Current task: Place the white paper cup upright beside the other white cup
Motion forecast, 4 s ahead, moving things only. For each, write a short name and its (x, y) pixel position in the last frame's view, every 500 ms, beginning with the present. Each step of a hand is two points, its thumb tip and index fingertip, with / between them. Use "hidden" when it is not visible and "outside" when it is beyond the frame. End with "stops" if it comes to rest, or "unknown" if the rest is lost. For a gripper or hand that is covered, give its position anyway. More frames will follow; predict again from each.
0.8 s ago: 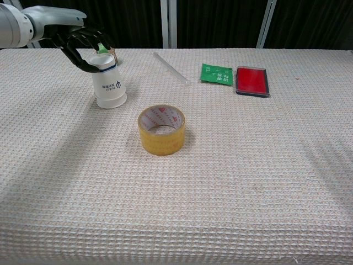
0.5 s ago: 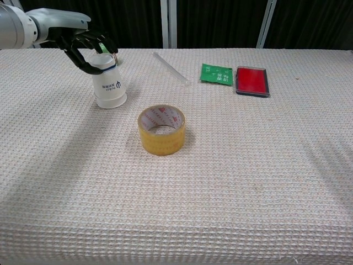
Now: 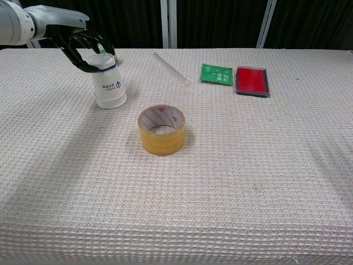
white paper cup: (107, 78) (106, 78) (105, 62) (92, 48) (90, 81) (95, 97) (100, 104) stops
left robot hand: (98, 70)/(113, 54) (97, 70)/(110, 54) (94, 54)/(105, 37) (73, 38)/(93, 16) (76, 75)/(99, 57) (83, 91)/(104, 73) (88, 98)/(106, 79) outside outside

